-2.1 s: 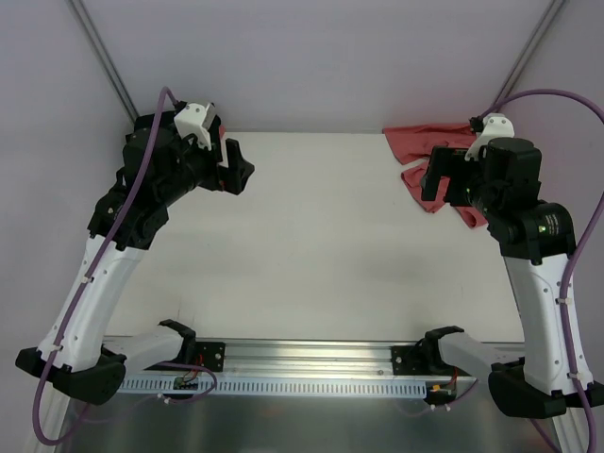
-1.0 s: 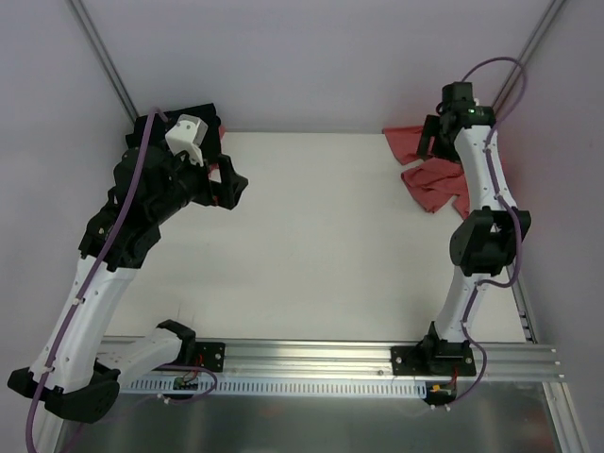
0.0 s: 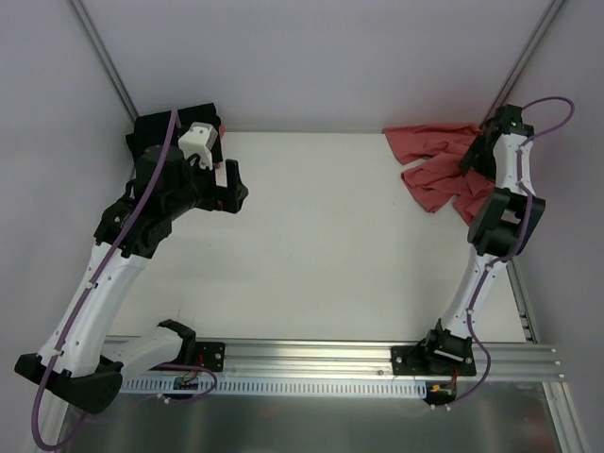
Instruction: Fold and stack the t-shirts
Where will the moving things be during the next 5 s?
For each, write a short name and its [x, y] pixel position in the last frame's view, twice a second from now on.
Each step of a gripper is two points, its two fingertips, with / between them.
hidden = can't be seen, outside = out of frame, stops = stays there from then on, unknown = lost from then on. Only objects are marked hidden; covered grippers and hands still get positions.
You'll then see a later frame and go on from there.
red t-shirt: [446, 166] [446, 166] [446, 166] [446, 166] [446, 166] [446, 166] [446, 166] [447, 166] [448, 168] [446, 182] [445, 196]
robot's left gripper: [210, 182]/[247, 190] [210, 185]/[247, 192] [208, 192]/[244, 200] [206, 196]/[243, 203] [210, 198]/[246, 205] [211, 196]/[247, 203] [212, 196]/[248, 203] [213, 196]/[248, 204] [213, 196]/[249, 204] [214, 196]/[249, 204] [232, 198]/[263, 207]
robot's right gripper: [466, 177]/[493, 191] [462, 195]/[462, 195] [462, 174]/[483, 189] [461, 207]/[483, 220] [465, 213]/[484, 225] [469, 211]/[484, 221] [475, 209]/[487, 217] [477, 210]/[488, 217] [482, 209]/[490, 215] [488, 210]/[488, 210] [537, 176]/[537, 176]

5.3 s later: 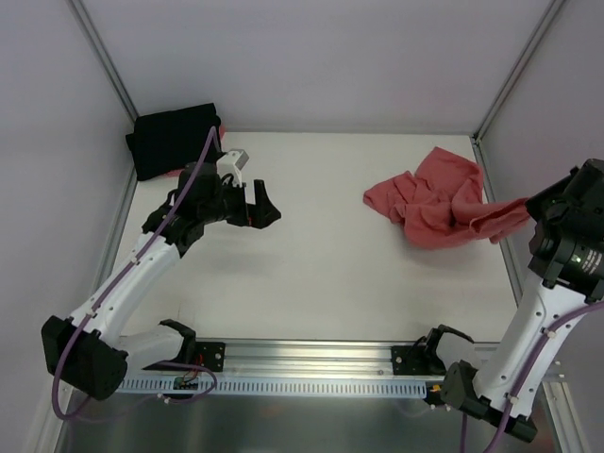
red t-shirt: [444, 203] [446, 232] [444, 238] [443, 239] [442, 240] [442, 241] [442, 241] [425, 225] [349, 199] [333, 212] [320, 201]
robot's left gripper: [253, 208]/[280, 213] [309, 198]/[330, 196] [366, 211]/[387, 211] [356, 203]/[382, 210] [361, 203]/[387, 209] [371, 204]/[380, 206] [374, 206]/[375, 206] [357, 184]/[357, 184] [196, 69]/[198, 69] [151, 110]/[152, 110] [120, 120]/[122, 120]
robot's right gripper: [547, 198]/[547, 198] [530, 246]/[531, 246] [496, 264]/[496, 264] [476, 266]/[477, 266] [468, 267]/[468, 268] [466, 267]/[466, 268] [466, 267]/[466, 268] [466, 265]/[466, 265] [503, 204]/[504, 204] [550, 152]/[551, 152] [552, 159]/[552, 159]

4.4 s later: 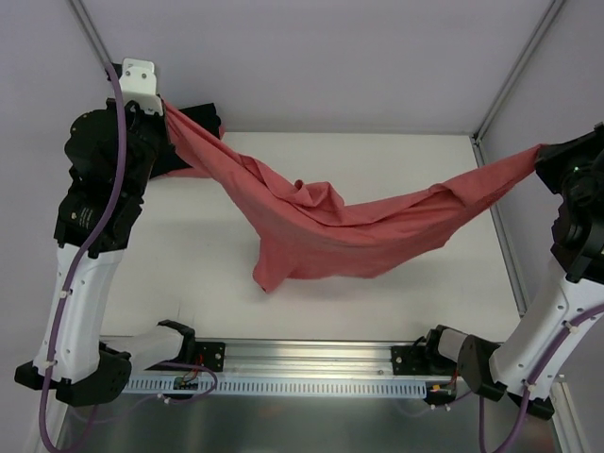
red t-shirt: [335, 214] [322, 203] [308, 197] [319, 216] [321, 210] [314, 211] [301, 214] [297, 215] [297, 215] [297, 215] [305, 213]
robot's left gripper: [159, 105]/[160, 105] [120, 119]/[121, 119] [83, 115]/[85, 116] [92, 113]/[94, 113] [213, 113]/[214, 113] [220, 137]/[221, 137] [161, 161]/[204, 162] [158, 177]/[203, 176] [163, 177]/[208, 178] [170, 174]/[214, 178] [172, 177]/[216, 183]
robot's right gripper: [549, 149]/[549, 149] [552, 159]/[552, 159] [575, 153]/[575, 154] [570, 130]/[570, 130] [477, 117]/[486, 134] [422, 109]/[441, 132] [310, 235]/[336, 244] [262, 284]/[291, 284] [249, 292]/[277, 292] [256, 286]/[257, 286] [324, 271]/[324, 271]

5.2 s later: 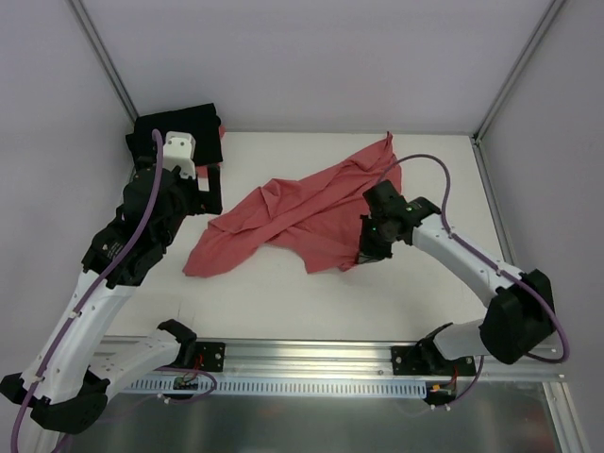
red t-shirt: [309, 212] [333, 231] [347, 236] [347, 236] [347, 236] [347, 236] [348, 236] [349, 234] [348, 213] [331, 192] [313, 204]
robot's left gripper: [174, 178]/[218, 184] [181, 180]/[223, 187] [229, 299]/[259, 300] [235, 337]/[262, 331] [256, 331]/[286, 332] [263, 336]/[293, 342] [270, 344]/[291, 349] [276, 348]/[277, 348] [246, 204]/[247, 204] [172, 177]/[174, 177] [125, 155]/[126, 154]
robot's right gripper: [357, 262]/[357, 262] [424, 256]/[424, 256] [431, 250]/[431, 250] [420, 251]/[420, 251] [415, 247]/[415, 247] [415, 247]/[415, 247] [414, 247]/[414, 247] [415, 247]/[415, 247] [446, 171]/[446, 171] [498, 135]/[498, 135] [534, 126]/[535, 126]

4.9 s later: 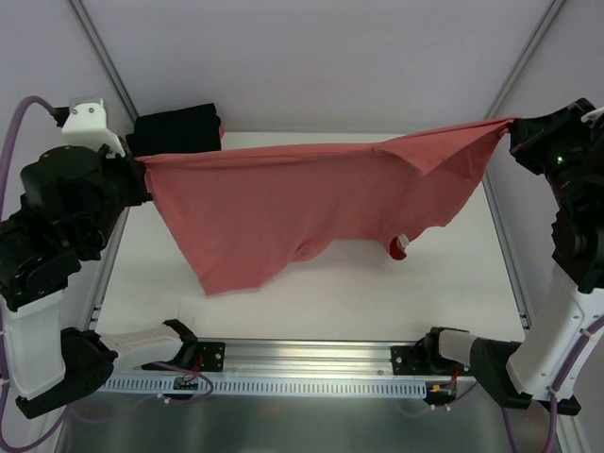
red t-shirt: [311, 199] [317, 218] [336, 181] [352, 129] [341, 190] [330, 236] [326, 231] [327, 235] [326, 222] stops
robot's left gripper: [137, 164]/[139, 163] [139, 146]/[141, 146] [241, 127]/[242, 127] [214, 81]/[215, 82] [144, 139]/[145, 140] [103, 144]/[104, 144] [196, 137]/[197, 137] [239, 136]/[240, 136] [259, 142]/[260, 142] [238, 115]/[258, 120] [209, 115]/[245, 117]
robot's right gripper: [520, 122]/[520, 122] [525, 130]/[525, 130] [454, 116]/[454, 116] [495, 73]/[495, 73] [554, 132]/[554, 132] [588, 112]/[588, 112] [496, 110]/[496, 111] [449, 135]/[449, 135] [416, 129]/[416, 129] [409, 110]/[418, 122] [424, 111]/[442, 130]

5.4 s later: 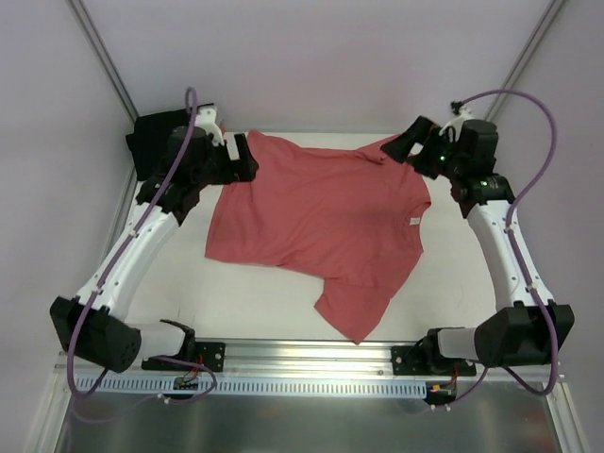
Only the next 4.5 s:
red t-shirt: [325, 220] [325, 220] [325, 220] [325, 220] [325, 220] [325, 220] [322, 225] [319, 236] stops
robot's left gripper: [224, 167]/[257, 165] [241, 240]/[271, 233] [229, 267]/[260, 262] [224, 272]/[256, 265] [234, 230]/[267, 229] [238, 244]/[268, 245] [232, 263]/[263, 261] [235, 281]/[267, 279] [256, 180]/[293, 180] [257, 182]/[293, 188]
robot's right gripper: [383, 147]/[407, 159] [363, 224]/[388, 238] [361, 236]/[386, 250] [358, 223]/[382, 237] [360, 224]/[384, 238] [366, 218]/[390, 232] [367, 214]/[390, 230] [370, 210]/[392, 226] [373, 118]/[389, 138] [362, 142]/[370, 165]

